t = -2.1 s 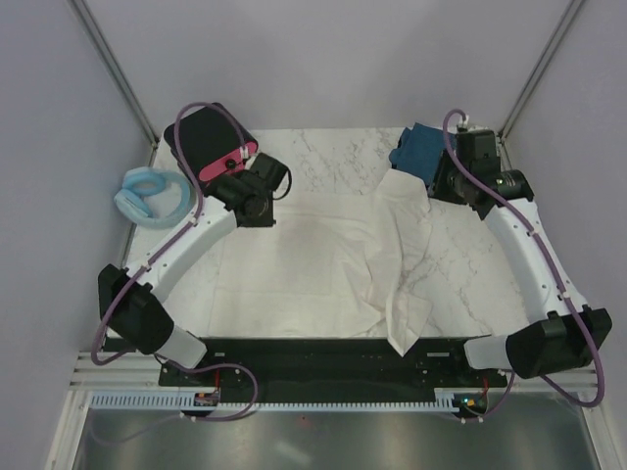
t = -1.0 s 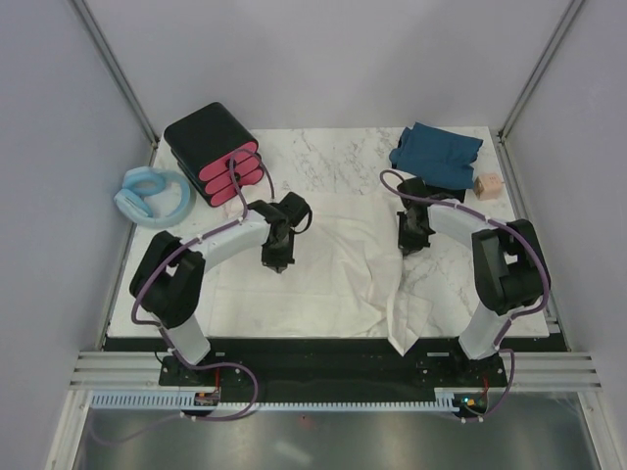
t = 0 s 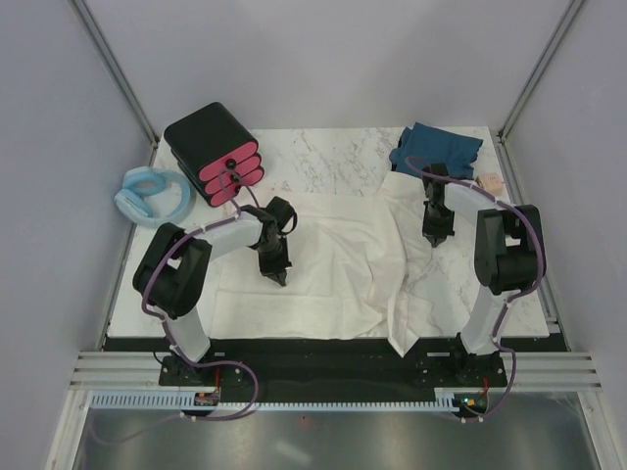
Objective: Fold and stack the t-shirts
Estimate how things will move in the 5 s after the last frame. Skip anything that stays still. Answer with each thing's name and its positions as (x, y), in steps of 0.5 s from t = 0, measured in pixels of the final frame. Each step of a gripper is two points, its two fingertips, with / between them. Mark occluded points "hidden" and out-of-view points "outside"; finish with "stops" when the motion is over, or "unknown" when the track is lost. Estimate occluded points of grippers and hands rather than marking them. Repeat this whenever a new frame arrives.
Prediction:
robot's left gripper: (284, 283)/(284, 283) (282, 281)/(283, 281) (281, 282)/(282, 282) (280, 285)/(281, 285) (280, 287)/(282, 287) (283, 290)/(283, 290) (281, 289)/(281, 289) (276, 285)/(276, 285) (275, 283)/(275, 283) (266, 218)/(270, 217) (237, 176)/(241, 175)
robot's right gripper: (435, 245)/(435, 245) (430, 212)/(434, 213) (417, 271)/(420, 272) (412, 250)/(417, 250) (410, 258)/(414, 258) (413, 263)/(413, 263) (428, 260)/(428, 260) (437, 251)/(437, 251) (434, 232)/(437, 233) (423, 183)/(435, 185) (382, 186)/(392, 188)

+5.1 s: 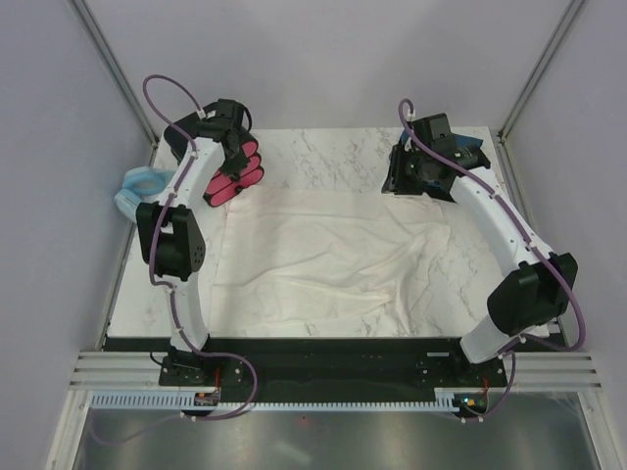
black box with pink drawers: (213, 154) (200, 141) stops
robot's left gripper: (233, 174)/(237, 172) (218, 160)/(222, 158) (213, 159)/(217, 156) (266, 153)/(268, 152) (278, 276)/(278, 276) (269, 280)/(269, 280) (256, 289)/(256, 289) (240, 278)/(240, 278) (255, 257)/(257, 256) (267, 269)/(270, 268) (268, 269)/(269, 269)
robot's right gripper: (383, 189)/(393, 191) (390, 202)/(400, 203) (390, 213)/(401, 214) (390, 219)/(404, 220) (367, 218)/(380, 218) (361, 241)/(371, 240) (356, 240)/(361, 240) (344, 241)/(355, 240) (361, 225)/(375, 224) (391, 272)/(408, 275) (411, 315)/(431, 320)

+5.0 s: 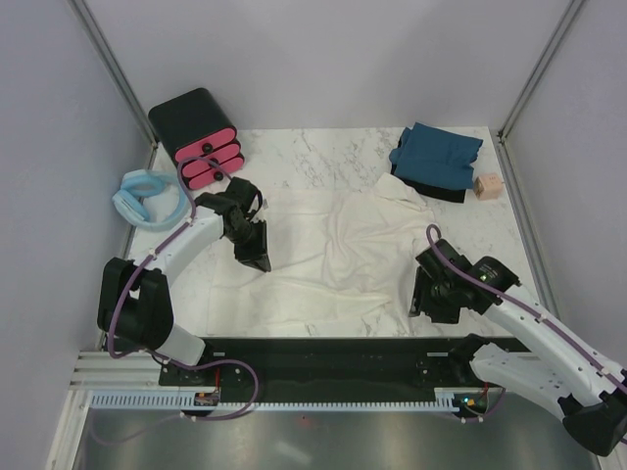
robot's right gripper: (410, 315)/(430, 320) (399, 318)/(421, 323) (397, 330)/(419, 334) (390, 328)/(411, 332) (400, 327)/(400, 327) (385, 275)/(385, 275) (378, 236)/(381, 236) (391, 249)/(407, 247) (399, 292)/(415, 290) (388, 300)/(404, 299) (396, 301)/(396, 301)

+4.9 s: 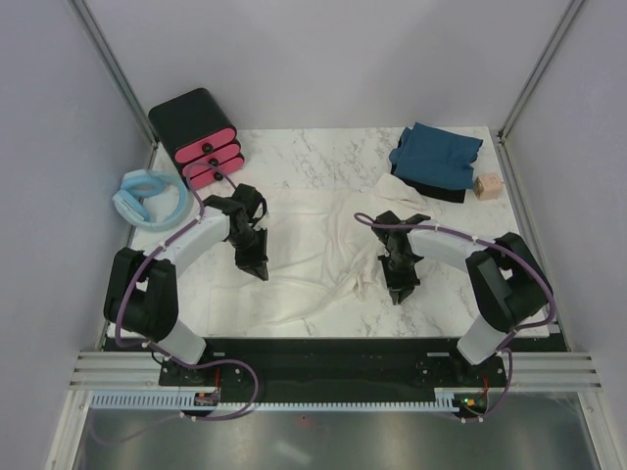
white t-shirt: (317, 250) (319, 250) (320, 252) (320, 252) (322, 256) (327, 263) stops
robot's left gripper: (266, 278)/(267, 277) (267, 277)/(268, 277) (270, 275)/(270, 275) (270, 274)/(270, 274) (271, 272)/(271, 272) (270, 269)/(270, 269) (265, 230)/(266, 229) (267, 195)/(267, 195) (270, 204)/(270, 204) (257, 205)/(257, 205) (253, 201)/(253, 201)
robot's right gripper: (394, 302)/(396, 302) (403, 286)/(403, 286) (406, 295)/(406, 295) (408, 275)/(408, 275) (405, 287)/(411, 289) (400, 256)/(419, 259) (380, 195)/(399, 195) (364, 202)/(379, 200) (364, 205)/(373, 204) (362, 200)/(362, 200) (355, 196)/(355, 196)

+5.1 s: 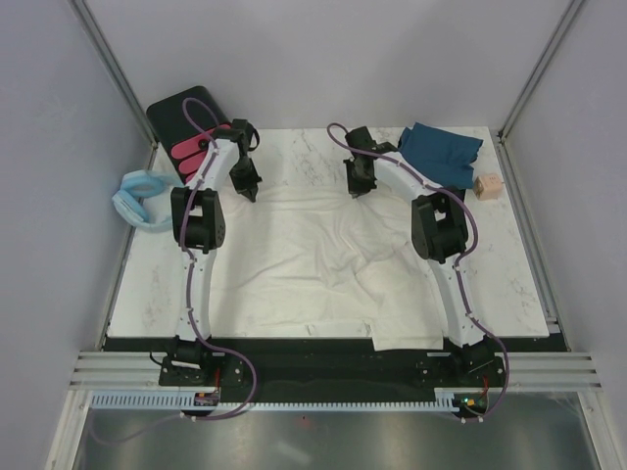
robot's left gripper: (253, 200)/(253, 200) (258, 203)/(258, 203) (260, 173)/(262, 172) (275, 184)/(277, 183) (275, 193)/(277, 193) (276, 210)/(278, 209) (275, 217)/(277, 217) (274, 225)/(275, 225) (272, 225)/(274, 225) (267, 225)/(269, 224) (264, 228)/(266, 228)
robot's right gripper: (354, 196)/(354, 196) (351, 200)/(360, 200) (367, 171)/(384, 170) (383, 189)/(399, 189) (389, 187)/(389, 187) (389, 164)/(389, 164) (367, 161)/(367, 161) (348, 159)/(358, 158) (348, 154)/(360, 153) (361, 138)/(378, 136) (356, 155)/(373, 152)

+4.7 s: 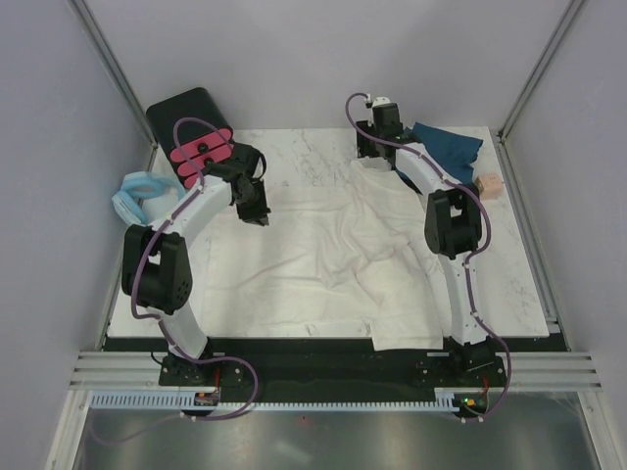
robot's left gripper: (265, 223)/(267, 223) (264, 228)/(266, 228) (265, 230)/(266, 229) (246, 216)/(251, 215) (236, 197)/(247, 194) (224, 193)/(234, 188) (224, 189)/(235, 184) (221, 199)/(231, 195) (214, 204)/(224, 200) (217, 202)/(227, 198) (235, 189)/(245, 186)
robot's right gripper: (360, 150)/(376, 148) (355, 156)/(371, 153) (355, 165)/(368, 163) (363, 164)/(363, 164) (367, 163)/(367, 163) (366, 168)/(366, 168) (366, 168)/(366, 168) (370, 169)/(370, 169) stops

